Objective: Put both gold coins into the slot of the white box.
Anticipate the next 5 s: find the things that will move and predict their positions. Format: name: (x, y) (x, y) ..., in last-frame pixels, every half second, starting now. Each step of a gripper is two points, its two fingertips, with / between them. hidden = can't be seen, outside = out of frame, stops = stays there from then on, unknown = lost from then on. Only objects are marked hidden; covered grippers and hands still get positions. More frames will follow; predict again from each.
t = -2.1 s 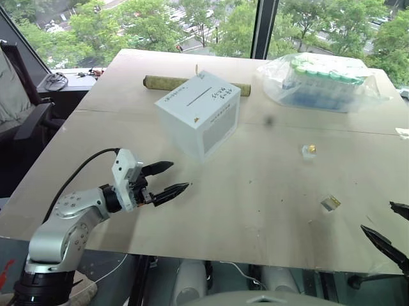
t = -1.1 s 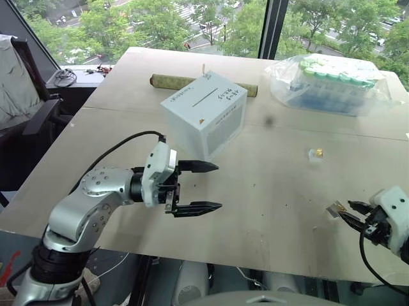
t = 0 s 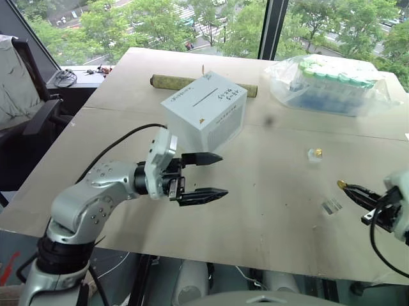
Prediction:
gold coin: (342, 185) (286, 159) (275, 161) (270, 162) (267, 165) (260, 150) (240, 107) (218, 76) (198, 92) (203, 93) (204, 91)
left gripper: (223, 158)/(229, 192) (249, 144)/(252, 159) (261, 149)/(262, 164) (267, 154)/(267, 167) (267, 158)/(268, 169) (258, 148)/(259, 151) (238, 106)/(239, 109) (216, 76)/(218, 79) (198, 90)/(199, 92) (204, 91)/(205, 93) (206, 89)/(208, 92)
right gripper: (343, 188)/(345, 185) (288, 164)/(291, 159) (277, 164)/(280, 159) (272, 166)/(274, 161) (269, 169)/(272, 164) (271, 170)/(277, 159) (276, 169)/(288, 144) (280, 165)/(298, 128) (282, 155)/(303, 116) (281, 161)/(304, 123) (285, 150)/(312, 114)

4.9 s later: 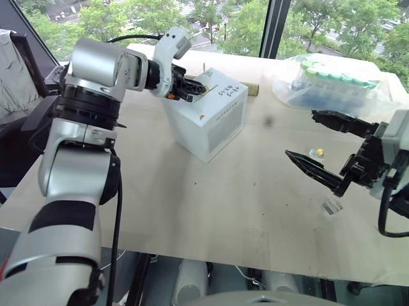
gold coin: (320, 153) (320, 153) hidden hidden (320, 153) hidden hidden hidden hidden (286, 112) (274, 117)
left gripper: (205, 89)/(206, 91) (210, 91)/(215, 96) (221, 111)/(226, 125) (231, 131)/(236, 154) (238, 145)/(243, 172) (237, 145)/(243, 171) (235, 144)/(242, 170) (234, 142)/(241, 167) (239, 134)/(246, 154) (256, 123)/(259, 130) (267, 120)/(269, 126)
right gripper: (285, 150)/(311, 113) (286, 150)/(314, 114) (297, 151)/(316, 128) (307, 152)/(319, 141) (317, 154)/(322, 149) (315, 152)/(320, 149) (316, 153)/(320, 150) (318, 154)/(321, 151) (315, 144)/(317, 140) (285, 112)/(289, 108) (272, 117)/(276, 111)

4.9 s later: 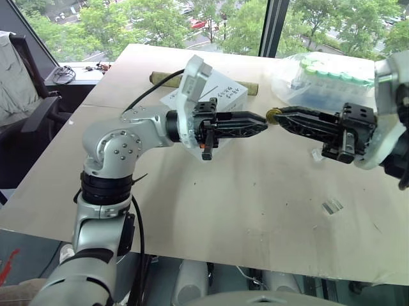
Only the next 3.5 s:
gold coin: (274, 117) (273, 118) (271, 120) (263, 111) (217, 82) (191, 73) (197, 82) (203, 91)
left gripper: (267, 120)/(268, 126) (269, 121)/(270, 127) (271, 122)/(272, 127) (263, 113)/(264, 117) (217, 85)/(219, 88) (192, 76)/(193, 78) (197, 84)/(199, 86) (203, 92)/(204, 94)
right gripper: (273, 116)/(277, 110) (271, 119)/(274, 113) (268, 121)/(272, 115) (266, 135)/(275, 112) (278, 138)/(295, 102) (287, 136)/(307, 99) (286, 144)/(307, 107) (284, 152)/(307, 115)

